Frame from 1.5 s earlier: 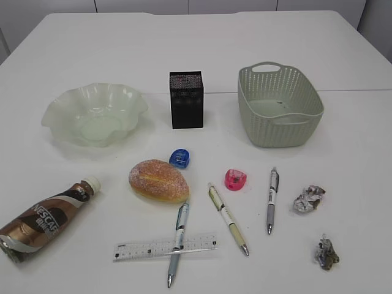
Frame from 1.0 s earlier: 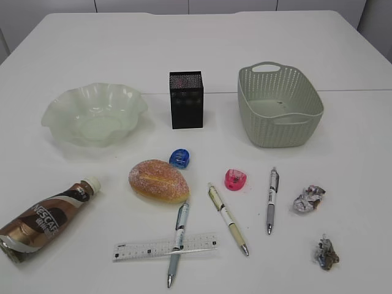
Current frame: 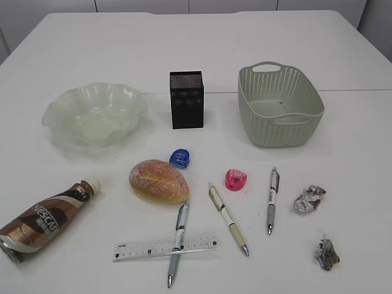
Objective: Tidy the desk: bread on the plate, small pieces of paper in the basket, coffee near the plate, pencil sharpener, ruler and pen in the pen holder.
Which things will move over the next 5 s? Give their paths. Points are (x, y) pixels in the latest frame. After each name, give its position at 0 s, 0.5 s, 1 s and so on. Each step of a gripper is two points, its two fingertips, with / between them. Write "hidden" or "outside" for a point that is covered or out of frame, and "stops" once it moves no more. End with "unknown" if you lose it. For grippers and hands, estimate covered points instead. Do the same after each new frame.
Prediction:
sugared bread roll: (159, 181) (159, 181) (159, 181) (159, 181) (159, 181) (159, 181) (159, 181) (159, 181) (160, 180) (167, 177) (167, 177)
robot's left gripper: outside outside outside (22, 110)/(61, 99) (52, 132)/(91, 122) (104, 125)/(137, 108) (130, 111)/(159, 90) (144, 164)/(172, 139) (147, 180)/(174, 156) (143, 183)/(171, 160) (148, 179)/(174, 156)

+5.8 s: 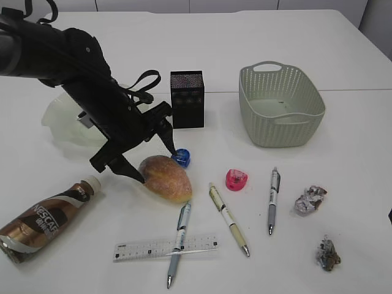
sugared bread roll: (165, 179) (165, 179) (165, 180) (154, 178) (143, 176) (133, 174) (142, 177) (144, 149) (108, 98) (75, 80) (88, 104)
robot's left gripper: (146, 179)/(173, 156) (146, 186)/(172, 163) (150, 189)/(176, 167) (159, 182)/(168, 174) (149, 188)/(158, 183) (126, 169)/(136, 166) (134, 171)/(145, 169) (138, 146)/(149, 143) (100, 89)/(111, 89) (61, 68)/(72, 68) (80, 100)/(90, 99)

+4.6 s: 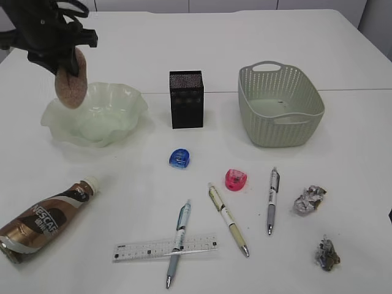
sugared bread roll: (71, 78) (90, 106) (95, 113) (102, 114) (109, 114) (113, 114) stops
robot's left gripper: (63, 72)/(74, 72) (82, 101)/(93, 100) (77, 106)/(106, 103) (76, 106)/(105, 103) (50, 81)/(82, 79) (24, 2)/outside outside outside outside outside outside
robot's right gripper: outside outside outside outside outside (391, 228)/outside (373, 226)/outside (362, 218)/outside (335, 227)/(372, 228) (330, 252)/(365, 252) (315, 251)/(348, 251)

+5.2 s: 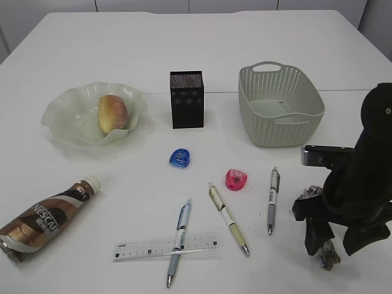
small dark crumpled paper: (327, 254) (327, 254) (328, 254) (330, 254) (334, 214) (326, 125) (299, 71) (278, 76) (267, 96) (259, 106) (257, 103)
robot's right gripper: (312, 254)/(345, 254) (312, 260)/(343, 259) (319, 260)/(339, 259) (327, 256)/(327, 256) (334, 229)/(334, 229) (331, 113)/(331, 113) (294, 55)/(294, 55) (278, 73)/(279, 73) (259, 85)/(282, 81) (276, 79)/(302, 74) (275, 85)/(300, 83)

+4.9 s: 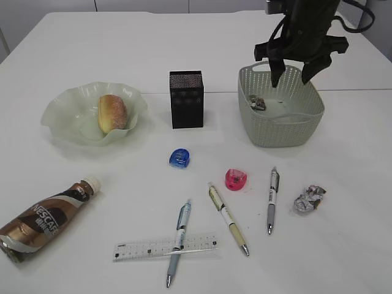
light grey crumpled paper: (309, 199) (309, 199) (309, 199) (309, 199) (309, 198) (309, 196) (308, 194) (307, 196) (306, 197) (307, 202) (298, 137)
robot's right gripper: (278, 84)/(303, 81) (282, 112)/(307, 110) (297, 162)/(322, 158) (308, 193)/(334, 188) (306, 197)/(330, 191) (303, 199)/(327, 192) (301, 196)/(324, 190) (299, 200)/(322, 194) (300, 200)/(318, 196) (312, 206)/(312, 205) (310, 162)/(310, 162)

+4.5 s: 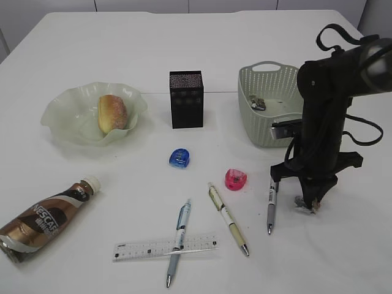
light grey crumpled paper: (307, 203) (298, 135) (288, 67) (285, 90) (281, 113) (280, 119) stops
robot's left gripper: outside outside outside outside outside outside outside outside outside outside/(21, 159) (30, 179)/(57, 194)
robot's right gripper: (312, 206)/(312, 206) (309, 159)/(310, 159) (296, 68)/(296, 68) (284, 60)/(291, 59) (275, 83)/(298, 83) (291, 91)/(317, 89) (267, 73)/(293, 73) (341, 89)/(375, 86) outside outside outside

